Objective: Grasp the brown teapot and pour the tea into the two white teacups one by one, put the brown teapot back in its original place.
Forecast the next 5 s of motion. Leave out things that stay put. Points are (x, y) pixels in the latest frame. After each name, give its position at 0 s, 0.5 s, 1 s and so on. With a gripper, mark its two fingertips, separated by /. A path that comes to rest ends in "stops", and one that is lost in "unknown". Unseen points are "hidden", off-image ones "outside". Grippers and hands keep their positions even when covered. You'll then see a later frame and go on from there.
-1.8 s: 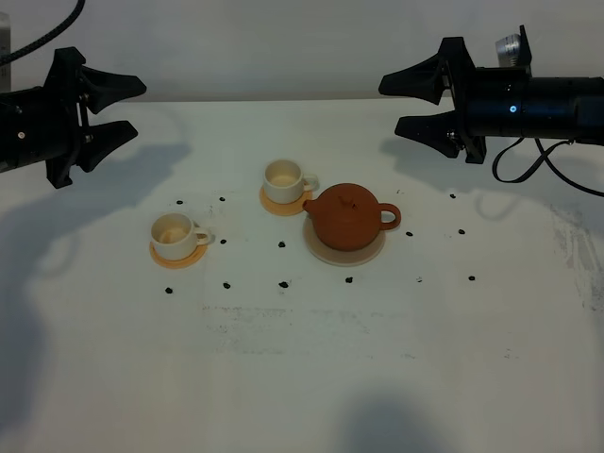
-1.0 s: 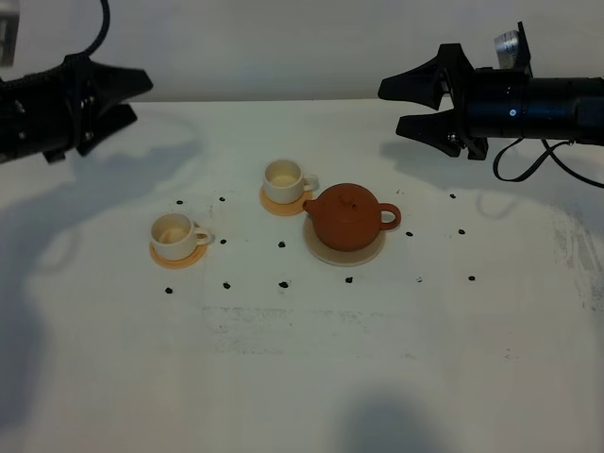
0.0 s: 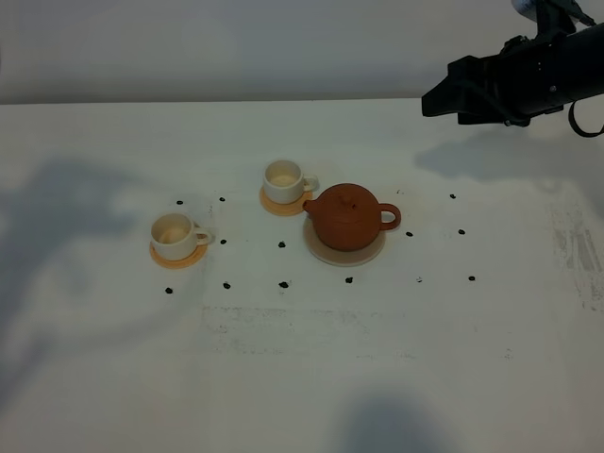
right gripper: (424, 111)/(459, 120) (415, 120)/(453, 124) (406, 131)/(446, 129) (396, 139)/(425, 137) (397, 143)/(421, 142) (397, 150)/(418, 149) (410, 146)/(428, 146) (413, 158)/(445, 154) (402, 180)/(443, 175) (394, 199)/(435, 194) (395, 207)/(435, 202)

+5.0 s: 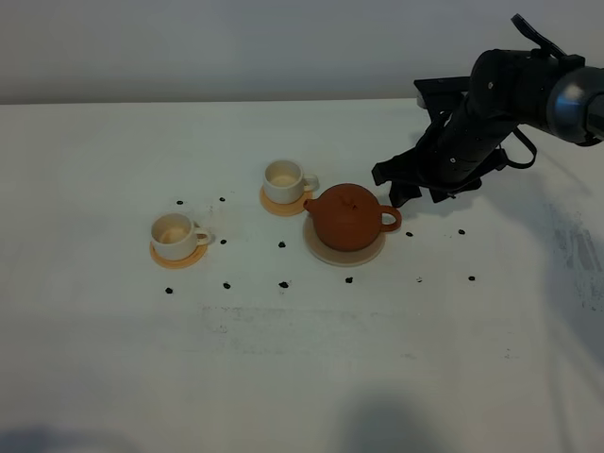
right gripper: (395, 206)/(435, 201) (392, 218)/(430, 213) (393, 225)/(432, 218) (393, 232)/(433, 223) (382, 241)/(421, 230) (386, 196)/(428, 187) (377, 167)/(397, 161) (369, 208)/(386, 206) (373, 245)/(385, 243) (366, 241)/(375, 238) (366, 245)/(376, 242)

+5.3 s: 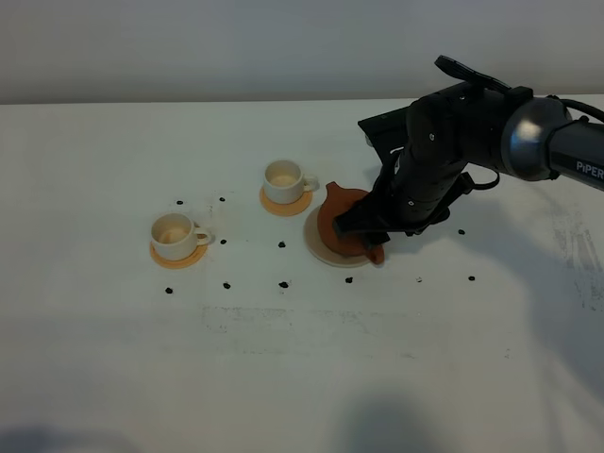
brown teapot: (352, 222) (352, 222) (353, 221) (354, 219) (345, 216) (346, 186) (345, 167) (344, 147) (341, 137) (334, 140) (333, 143)
right gripper: (367, 248)/(377, 244) (367, 252)/(377, 248) (370, 251)/(378, 246) (374, 247)/(382, 243) (367, 244)/(376, 240) (370, 217)/(378, 213) (370, 196)/(378, 191) (371, 174)/(378, 169) (369, 160)/(376, 156) (363, 158)/(370, 153) (361, 157)/(368, 152)

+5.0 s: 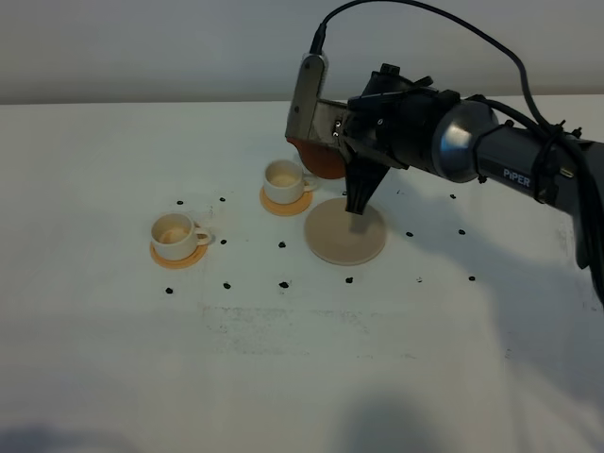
right gripper: (361, 157)/(368, 152) (367, 158)/(373, 153) (357, 156)/(362, 151) (359, 150)/(364, 145) (361, 146)/(367, 142) (362, 143)/(368, 139) (363, 140)/(369, 135) (364, 135)/(369, 131) stops

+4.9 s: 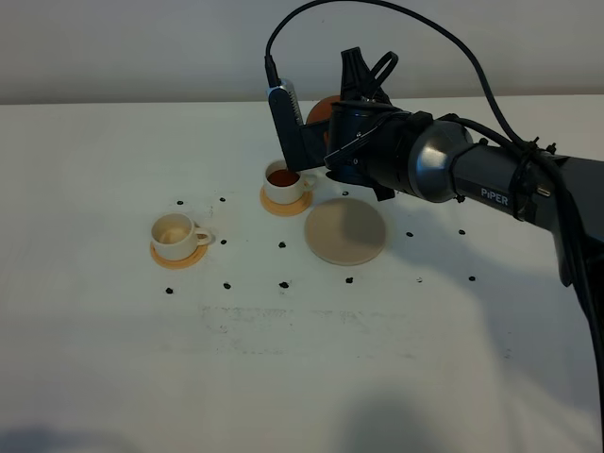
brown teapot: (334, 132) (334, 132) (333, 133) (331, 133) (329, 134) (324, 136) (324, 137) (324, 137) (324, 137) (321, 146) (346, 122)
right gripper: (364, 134)/(369, 129) (364, 134)/(369, 129) (363, 135)/(368, 130) (362, 135)/(366, 131) (359, 136)/(364, 132) (355, 138)/(359, 133) (354, 139)/(359, 134) (354, 139)/(359, 134) (354, 139)/(359, 134) (351, 154)/(357, 149) (374, 140)/(380, 136)

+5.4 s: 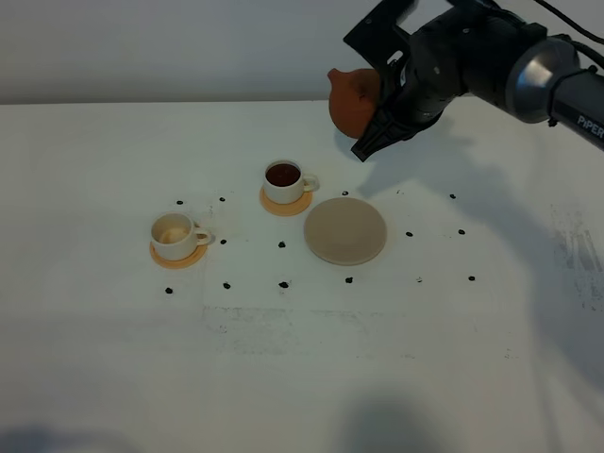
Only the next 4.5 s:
brown teapot: (363, 104) (366, 133) (364, 151) (343, 136) (310, 121) (259, 162) (237, 206) (222, 208) (233, 198) (233, 201)
right gripper: (390, 130)/(397, 126) (391, 160)/(399, 155) (388, 178)/(395, 173) (367, 163)/(375, 158) (336, 148)/(344, 144) (286, 187)/(294, 182) (265, 225)/(273, 220) (251, 224)/(259, 219) (262, 211)/(268, 206) (262, 212)/(269, 208)

